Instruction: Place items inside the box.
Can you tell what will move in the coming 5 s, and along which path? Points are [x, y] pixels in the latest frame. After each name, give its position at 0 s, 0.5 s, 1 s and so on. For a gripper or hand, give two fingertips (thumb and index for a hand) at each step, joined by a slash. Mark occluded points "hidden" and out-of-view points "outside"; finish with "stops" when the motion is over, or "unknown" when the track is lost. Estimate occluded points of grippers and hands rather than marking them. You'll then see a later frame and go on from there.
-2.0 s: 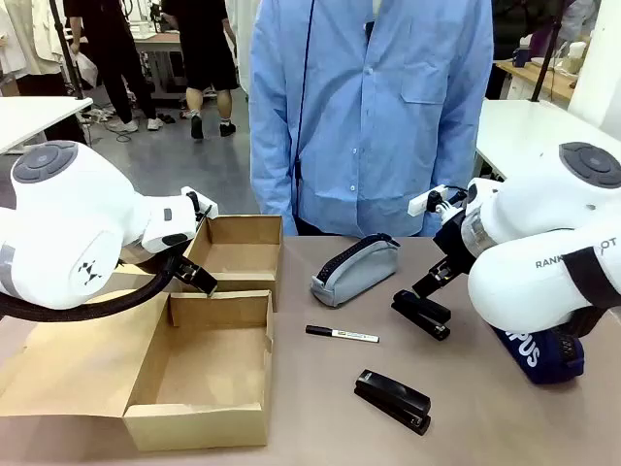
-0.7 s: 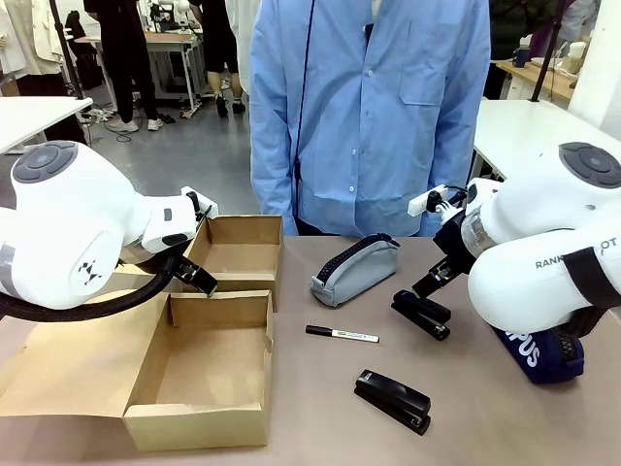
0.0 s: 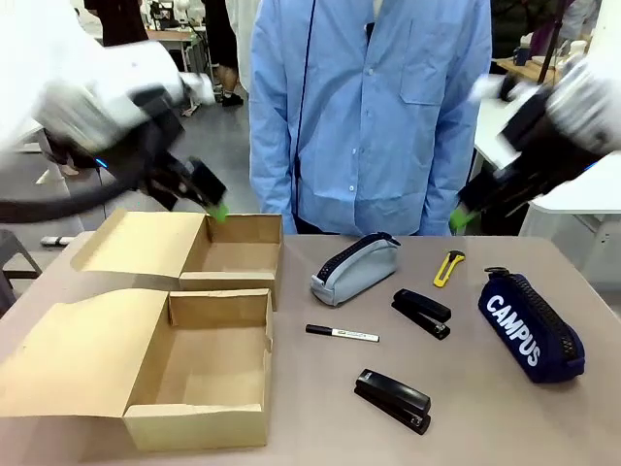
black stapler: [421, 315] [421, 315] [421, 315] [421, 315] [421, 315] [421, 315] [409, 301] [335, 249] [224, 253] stops
hand on the left: outside outside outside outside outside [397, 245]/[389, 258] [441, 309]/[426, 324] [350, 251]/[340, 262] [244, 240]/[240, 246] [312, 199]/[306, 205] outside
robot's left gripper: [221, 216]/[177, 202] [16, 122]/outside outside outside outside stops
robot's right gripper: [488, 219]/[445, 229] outside outside outside outside outside/[602, 275] outside outside outside/[575, 252] [438, 357]/[392, 360] [436, 381]/[392, 397]

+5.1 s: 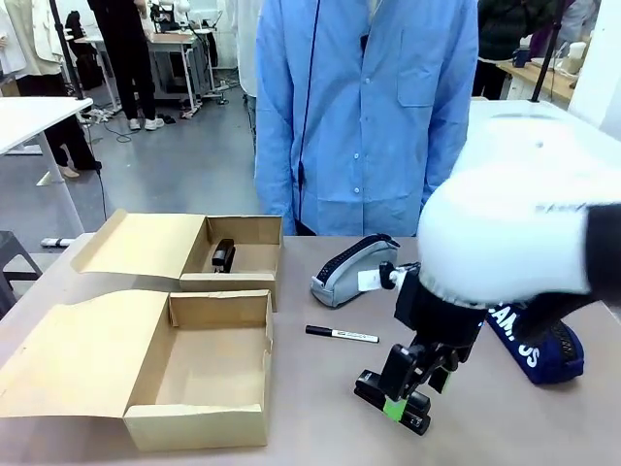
black stapler: [393, 401] [393, 401] [393, 401] [393, 401] [393, 401] [394, 401] [396, 402] [398, 404] [390, 404] [379, 405] [350, 397]
white marker with black cap: [342, 334] [342, 334] [342, 334] [342, 334] [342, 334] [342, 334] [342, 313] [342, 259] [277, 215] [245, 247] [241, 260]
hand on the left: outside outside outside outside outside [347, 253]/[338, 262] [343, 315]/[330, 319] [342, 263]/[329, 268] [278, 210]/[279, 222] [251, 232]/[249, 250] [253, 243]/[246, 261]
robot's right gripper: [433, 389]/[390, 410] [424, 388]/[384, 411] [409, 404]/[372, 432] [411, 405]/[373, 432] [410, 394]/[372, 420] [396, 410]/[389, 415] [404, 405]/[388, 416] [405, 406]/[389, 416] [403, 405]/[385, 413] [378, 413]/[353, 411] [354, 402]/[329, 399]

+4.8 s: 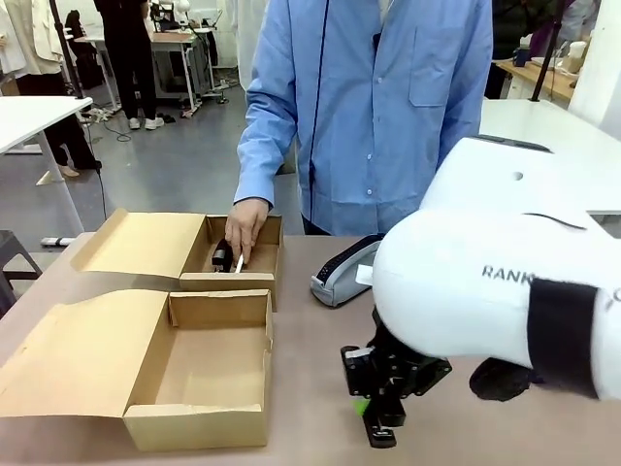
black stapler: [381, 406] [303, 383] [238, 364] [227, 359] [227, 379] stops
hand on the right: outside outside outside outside outside outside outside outside outside [433, 214]/[430, 222] [477, 264]/[504, 268]
robot's right gripper: [384, 412]/[360, 411] [276, 395]/[251, 389] [247, 366]/[223, 363] [235, 363]/[212, 362] [255, 359]/[197, 356] [256, 356]/[199, 354] [266, 364]/[200, 372] [329, 384]/[253, 395] [342, 356]/[269, 356] [559, 316]/[498, 258] outside

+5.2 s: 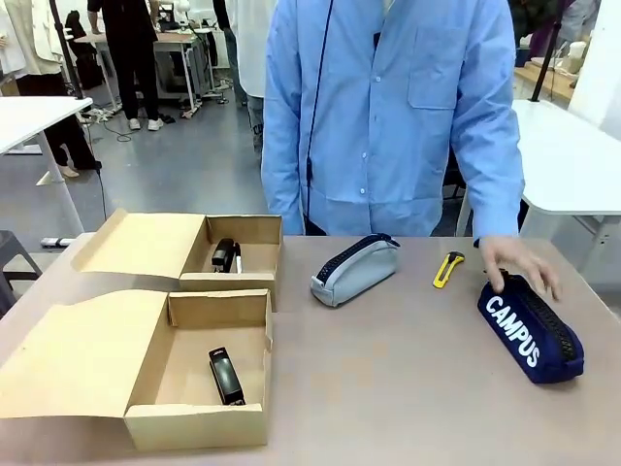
navy CAMPUS pencil case: [531, 327] [477, 259] [414, 206] [326, 189] [253, 226] [256, 250] stops
hand on the left: outside outside [338, 186]/[332, 198] [317, 154]/[308, 170] [259, 202]/[239, 206] [279, 221]/[262, 229] [313, 195]/[309, 203] outside outside outside outside
hand on the right: [499, 289]/[541, 291] [479, 232]/[502, 238] [441, 183]/[451, 195] [393, 165]/[400, 181] [415, 213]/[418, 221] [428, 239]/[432, 248] outside outside outside outside outside
robot's right gripper: outside outside outside outside outside outside [591, 360]/[597, 345] [591, 364]/[596, 353] [444, 328]/[437, 360] [407, 339]/[404, 372] [370, 292]/[392, 330]

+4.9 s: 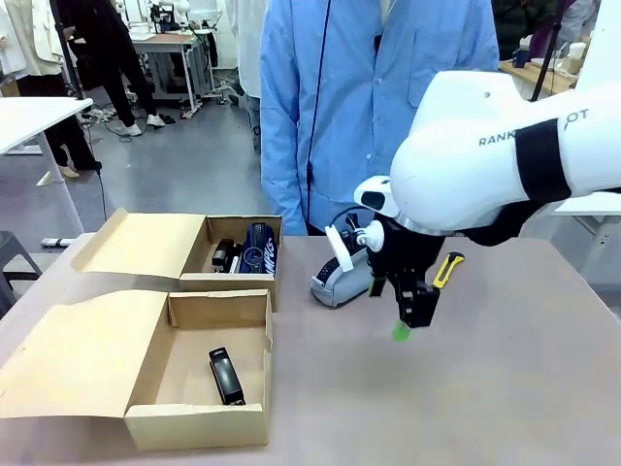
yellow utility knife: [448, 269] hidden hidden [384, 168] [279, 191] [235, 247] [237, 253] stops
hand on the left: outside outside [329, 219]/[325, 228] [374, 177]/[383, 202] [288, 188]/[288, 204] [244, 238]/[233, 245] [241, 232]/[234, 247] [313, 184]/[309, 193] outside outside outside
hand on the right: outside outside [445, 217]/[452, 228] [401, 176]/[400, 185] [401, 202]/[401, 210] [425, 240]/[430, 249] outside outside outside outside outside
robot's right gripper: [378, 302]/[397, 340] [367, 348]/[393, 384] [384, 418]/outside [455, 391]/[520, 455] [537, 297]/[536, 328] [575, 286]/[530, 284] [528, 303]/[489, 313] [455, 304]/[450, 334] [388, 271]/[407, 298] [349, 251]/[374, 276] [345, 259]/[368, 282]

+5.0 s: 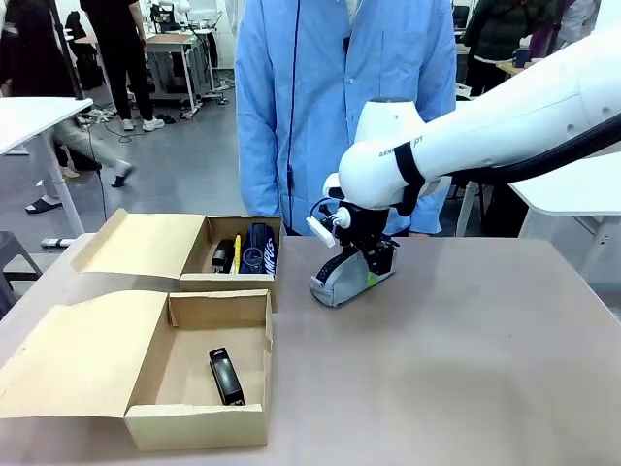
gray pencil case with black zipper: [355, 270] [355, 270] [358, 275] [384, 281] [409, 286] [507, 351] [510, 359] [438, 329] [524, 301] [480, 327] [437, 353]
cardboard box with hinged lid: [194, 255] [194, 255] [194, 255] [194, 255] [194, 255] [197, 253] [211, 241] [232, 248] [232, 256] stops
hand on the left: outside outside outside outside [265, 214]/[253, 214] [196, 186]/[199, 202] [186, 159]/[189, 182] [268, 177]/[244, 183] [279, 206]/[268, 205] [283, 201]/[274, 205] [287, 195]/[281, 205]
hand on the right: outside outside outside outside [286, 178]/[285, 189] [173, 214]/[153, 246] [171, 206]/[149, 256] [249, 217]/[241, 256] [269, 245]/[273, 264] [273, 242]/[280, 264] [276, 238]/[287, 264]
robot's right gripper: [345, 259]/[368, 282] [351, 275]/[358, 282] [355, 278]/[356, 279] [356, 276]/[357, 278] [388, 283]/[388, 284] [484, 341]/[482, 341] [481, 344]/[479, 344] [422, 315]/[420, 314] [499, 286]/[496, 284] [509, 289]/[506, 287] [445, 308]/[443, 306]

